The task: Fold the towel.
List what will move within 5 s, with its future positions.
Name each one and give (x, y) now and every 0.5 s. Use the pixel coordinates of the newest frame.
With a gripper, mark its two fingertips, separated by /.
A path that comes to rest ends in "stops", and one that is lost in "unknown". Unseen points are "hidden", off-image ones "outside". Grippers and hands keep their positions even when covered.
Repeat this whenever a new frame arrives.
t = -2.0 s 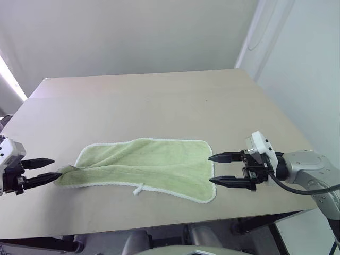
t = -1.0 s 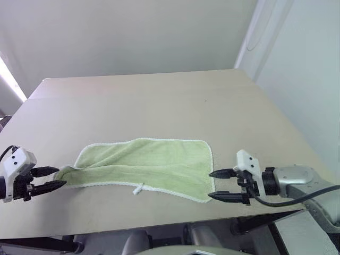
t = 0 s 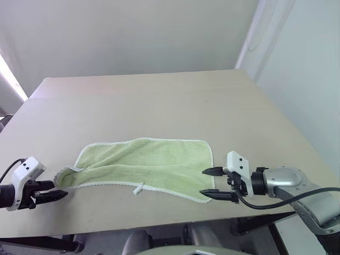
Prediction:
light green towel: (146, 166) (146, 166) (146, 166) (147, 165) (147, 165) (148, 165) (148, 165) (149, 157) (153, 121) (158, 97) (149, 141)
left gripper: (57, 184)/(69, 193) (63, 184)/(70, 190) (69, 183)/(70, 185) (72, 177)/(73, 179) (74, 176)/(75, 178) (74, 175)/(75, 177) (74, 174)/(75, 176) (76, 161)/(77, 163) (84, 106)/(84, 108) (93, 90)/(94, 91) (93, 163)/(93, 164)
right gripper: (202, 172)/(199, 191) (201, 173)/(199, 193) (202, 177)/(200, 197) (200, 183)/(199, 203) (203, 186)/(202, 202) (203, 197)/(204, 202) (204, 196)/(204, 209) (206, 183)/(206, 186) (218, 107)/(217, 109) (227, 83)/(226, 84) (215, 143)/(214, 146)

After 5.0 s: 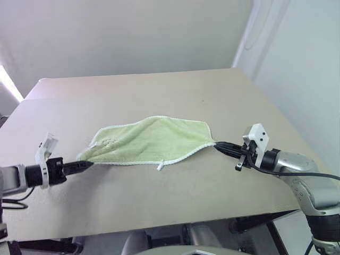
light green towel: (149, 141) (144, 157) (145, 164) (146, 164) (145, 164) (145, 164) (145, 164) (146, 163) (148, 160) (153, 152) (149, 149)
left gripper: (93, 163)/(93, 164) (73, 184)/(74, 186) (75, 192)/(76, 194) (61, 165)/(67, 176) (74, 174)/(77, 187) (74, 187)/(76, 200) (76, 189)/(78, 199) (76, 191)/(78, 192) (83, 180)/(84, 181) (83, 141)/(83, 142) (74, 143)/(75, 145)
right gripper: (215, 143)/(214, 146) (223, 167)/(222, 171) (218, 166)/(218, 169) (215, 165)/(214, 168) (213, 165)/(213, 168) (214, 165)/(213, 168) (214, 165)/(213, 168) (215, 164)/(214, 167) (215, 159)/(214, 162) (220, 150)/(219, 153) (220, 142)/(220, 146)

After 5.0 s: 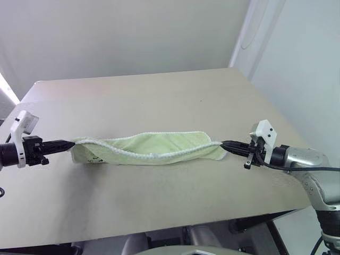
light green towel: (149, 149) (150, 146) (157, 110) (159, 114) (155, 133) (150, 156) (154, 155) (155, 151) stops
left gripper: (74, 143)/(75, 145) (80, 140)/(81, 141) (89, 98)/(89, 100) (83, 107)/(84, 109) (76, 140)/(77, 142) (63, 171)/(63, 172) (81, 152)/(81, 153) (95, 140)/(95, 141) (94, 137)/(97, 139) (93, 129)/(107, 136) (113, 132)/(122, 151)
right gripper: (220, 142)/(220, 146) (218, 126)/(217, 129) (231, 78)/(230, 80) (235, 95)/(235, 97) (235, 133)/(234, 135) (235, 171)/(235, 174) (233, 156)/(232, 159) (222, 136)/(222, 138) (217, 131)/(214, 134) (221, 126)/(209, 132) (222, 139)/(217, 135)

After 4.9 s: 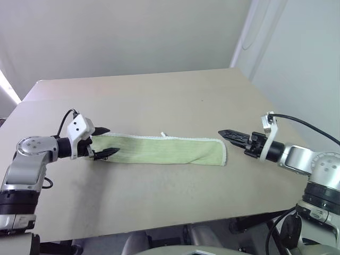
light green towel: (153, 150) (153, 150) (153, 150) (153, 150) (152, 149) (155, 148) (193, 144) (201, 146) (190, 148) (186, 148) (184, 149)
left gripper: (110, 130)/(120, 149) (124, 137)/(130, 158) (130, 141)/(134, 162) (132, 140)/(137, 162) (136, 137)/(141, 158) (137, 133)/(142, 154) (135, 132)/(141, 152) (135, 130)/(142, 149) (135, 127)/(143, 147) stops
right gripper: (222, 135)/(218, 132) (221, 155)/(214, 147) (220, 164)/(214, 151) (215, 165)/(209, 151) (211, 159)/(205, 142) (217, 151)/(215, 145) (255, 132)/(254, 129) (241, 129)/(240, 127) (208, 149)/(206, 148) (192, 148)/(190, 147) (186, 164)/(185, 163)

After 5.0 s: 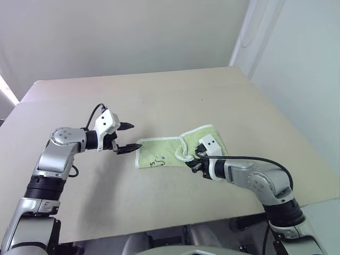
light green towel: (184, 149) (184, 149) (184, 149) (184, 149) (184, 149) (184, 149) (181, 149) (156, 150) (155, 150) (162, 149) (170, 149)
left gripper: (134, 126)/(142, 145) (129, 133)/(138, 149) (128, 136)/(137, 150) (126, 142)/(138, 150) (140, 148)/(144, 149) (146, 154)/(149, 154) (143, 155)/(145, 156) (115, 155)/(117, 156) (127, 149)/(128, 150) (149, 142)/(151, 142) (172, 143)/(174, 143)
right gripper: (186, 164)/(185, 163) (190, 142)/(180, 150) (197, 131)/(186, 139) (202, 131)/(190, 138) (203, 119)/(189, 124) (204, 119)/(190, 124) (205, 120)/(191, 125) (199, 132)/(187, 140) (196, 145)/(186, 158) (193, 157)/(187, 175) (201, 160)/(193, 176)

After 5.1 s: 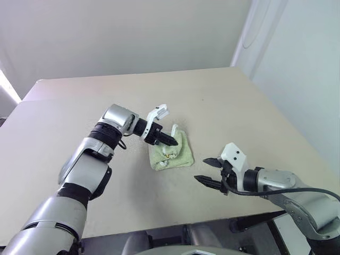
light green towel: (171, 149) (171, 149) (174, 149) (172, 151) (169, 152) (169, 151) (169, 151) (169, 151) (168, 150) (193, 131) (228, 124)
left gripper: (176, 144)/(178, 144) (181, 145)/(183, 145) (166, 127)/(169, 137) (163, 131)/(165, 146) (160, 147)/(161, 162) (155, 139)/(157, 154) (145, 133)/(148, 148) (145, 133)/(148, 148) stops
right gripper: (202, 160)/(194, 176) (206, 162)/(197, 177) (192, 132)/(182, 146) (179, 129)/(169, 141) (181, 141)/(171, 152) (182, 142)/(176, 157) (176, 151)/(174, 169) (174, 150)/(175, 164) (175, 152)/(176, 157) (201, 132)/(201, 135) (234, 126)/(233, 129)

